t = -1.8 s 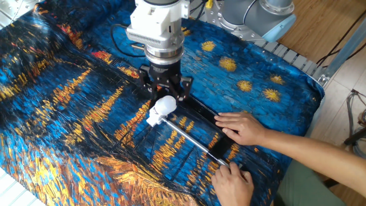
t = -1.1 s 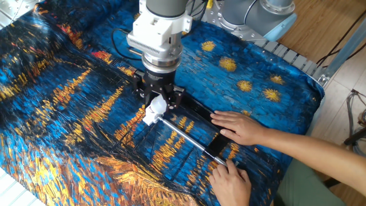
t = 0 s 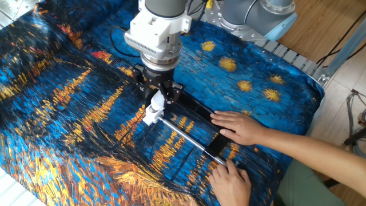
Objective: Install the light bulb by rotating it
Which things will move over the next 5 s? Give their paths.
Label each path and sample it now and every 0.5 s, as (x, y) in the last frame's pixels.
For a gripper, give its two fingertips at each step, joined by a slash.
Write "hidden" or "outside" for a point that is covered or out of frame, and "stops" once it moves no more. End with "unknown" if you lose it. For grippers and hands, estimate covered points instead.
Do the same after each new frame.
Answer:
white light bulb: (158, 101) (159, 100) (159, 100) (159, 100) (158, 101) (157, 101) (155, 100) (154, 100) (152, 101) stops
gripper: (165, 105)/(147, 96) (169, 102)/(151, 92) (170, 103)/(152, 93) (169, 104)/(151, 94) (170, 105)/(152, 95) (166, 106)/(151, 96) (162, 105)/(148, 96) (157, 102)/(151, 99) (152, 103)/(152, 103) (150, 102)/(150, 102) (149, 102)/(149, 102)

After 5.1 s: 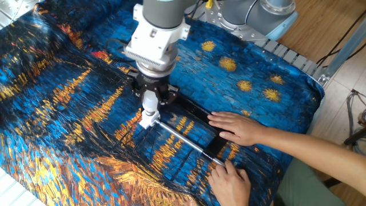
gripper: (149, 102)/(149, 102) (149, 103)/(148, 103) (149, 104)/(148, 104) (149, 105)/(148, 105) (152, 105)/(146, 104) (159, 105)/(141, 104) (159, 100)/(136, 100) (159, 94)/(136, 96) (158, 92)/(136, 97) (156, 95)/(135, 103) (155, 93)/(135, 103)

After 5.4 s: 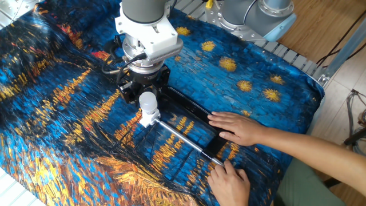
gripper: (155, 94)/(136, 103) (154, 97)/(138, 104) (152, 99)/(141, 104) (154, 100)/(145, 103) (155, 99)/(147, 100) (153, 100)/(147, 99) (152, 101)/(147, 100) (158, 101)/(146, 96) (165, 100)/(145, 93) (165, 96)/(144, 91) (161, 91)/(138, 90)

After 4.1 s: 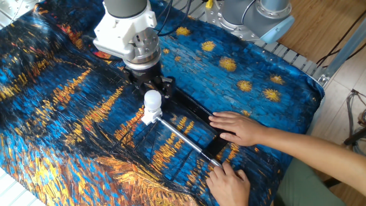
gripper: (166, 100)/(145, 93) (165, 95)/(144, 90) (161, 91)/(138, 90) (164, 91)/(141, 95) (163, 91)/(142, 98) (161, 92)/(141, 100) (161, 94)/(142, 103) (160, 96)/(143, 104) (160, 97)/(143, 105) (162, 95)/(146, 102) (162, 92)/(145, 100)

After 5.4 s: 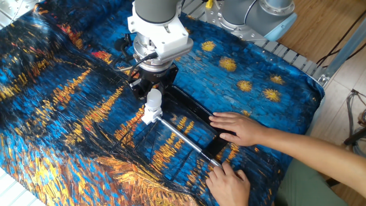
gripper: (162, 92)/(145, 99) (163, 92)/(146, 99) (164, 92)/(147, 100) (164, 93)/(148, 100) (163, 94)/(149, 101) (161, 95)/(149, 100) (159, 97)/(149, 101) (156, 97)/(148, 100) (153, 99)/(145, 101) (151, 98)/(143, 101) (149, 101)/(142, 103)

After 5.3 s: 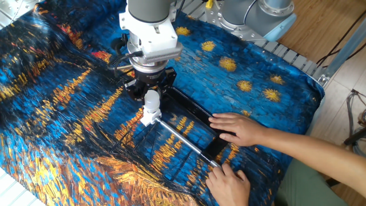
white light bulb: (152, 101) (150, 103) (148, 105) (145, 108) (146, 107) (146, 105) stops
gripper: (148, 101)/(142, 103) (145, 104)/(139, 104) (144, 104)/(140, 104) (139, 107)/(136, 106) (137, 108)/(133, 106) (149, 106)/(134, 101) (159, 103)/(139, 97) (161, 98)/(140, 94) (160, 91)/(139, 89) (156, 82)/(134, 82) (160, 75)/(137, 75)

